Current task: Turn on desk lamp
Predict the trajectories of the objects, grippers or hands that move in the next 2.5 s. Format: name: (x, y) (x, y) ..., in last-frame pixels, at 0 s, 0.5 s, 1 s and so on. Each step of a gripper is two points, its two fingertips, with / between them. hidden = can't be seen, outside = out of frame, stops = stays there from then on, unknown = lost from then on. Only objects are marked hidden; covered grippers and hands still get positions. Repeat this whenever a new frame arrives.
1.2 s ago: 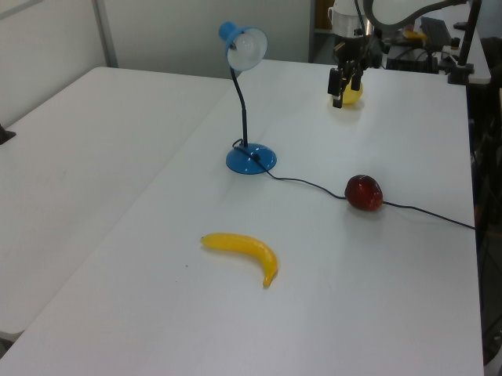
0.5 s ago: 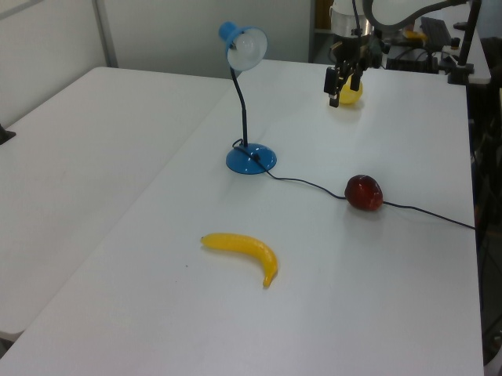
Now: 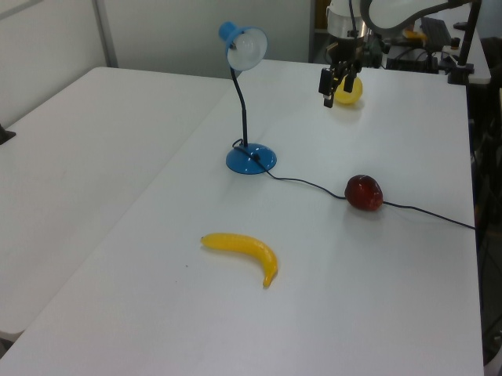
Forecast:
robot gripper: (328, 107)/(347, 92) (307, 118)/(314, 114) (277, 138)/(280, 137) (257, 154)/(259, 153) (252, 142)/(256, 141) (286, 117)/(302, 108)

